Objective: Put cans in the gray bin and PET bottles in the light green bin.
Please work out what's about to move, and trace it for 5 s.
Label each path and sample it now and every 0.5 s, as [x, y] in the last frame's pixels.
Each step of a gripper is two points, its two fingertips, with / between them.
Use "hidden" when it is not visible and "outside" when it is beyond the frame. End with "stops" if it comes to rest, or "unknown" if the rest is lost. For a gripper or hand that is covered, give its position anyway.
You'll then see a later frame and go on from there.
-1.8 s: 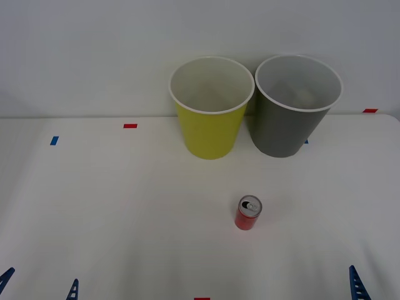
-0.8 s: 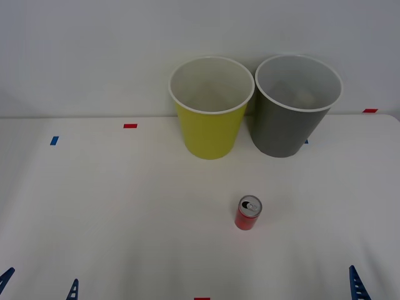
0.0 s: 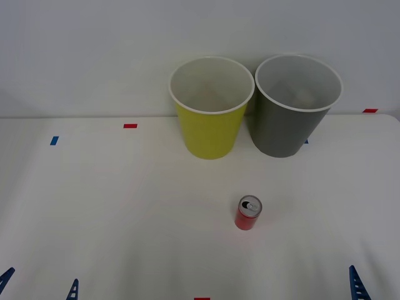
robot's right gripper: [355, 268]/outside [354, 269]/outside [352, 278]/outside [312, 275]/[360, 262] [272, 260]/[313, 240] [251, 237]/[289, 218] [242, 227]/[278, 209] [230, 215]/[265, 197] [225, 209]/[260, 191] [235, 204]/[252, 195] [242, 200]/[245, 198]

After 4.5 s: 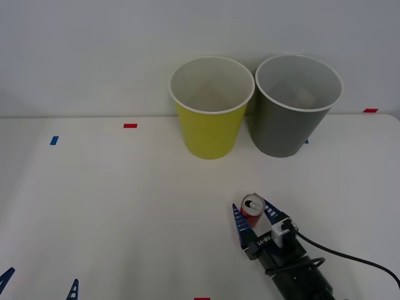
red soda can: [251, 211] [251, 211] [262, 197] [273, 182] [287, 168] [303, 154] [315, 135] [328, 108] [342, 71] [346, 19] [339, 2]
robot's right gripper: [236, 203]/[251, 196] [242, 200]/[245, 198] [246, 188]/[248, 188] [263, 170]/[265, 170] [275, 155]/[277, 155] [297, 140]/[299, 140] [308, 123]/[310, 123] [319, 98]/[321, 98] [335, 61]/[337, 61] outside outside

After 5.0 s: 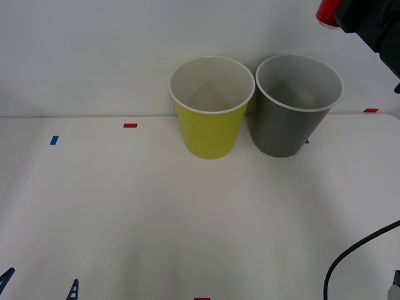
red soda can: [339, 2] [335, 5] [328, 14] [323, 18] [323, 18] hidden hidden hidden hidden hidden hidden
robot's right gripper: outside outside outside [319, 1]/[320, 1] [317, 1]/[323, 1] [293, 1]/outside outside [304, 11]/[359, 8] [319, 57]/[377, 53] [315, 83]/[369, 86] [311, 103]/[364, 105]

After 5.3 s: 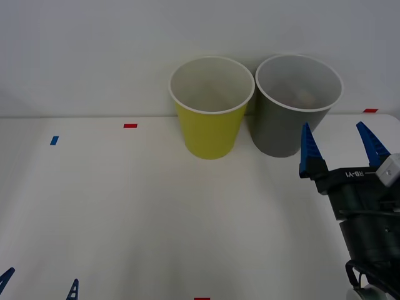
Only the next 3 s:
robot's right gripper: [308, 126]/[357, 124] [320, 174]/[369, 175] [329, 212]/[379, 212] [341, 259]/[393, 258] [347, 277]/outside [349, 284]/outside [349, 284]/outside

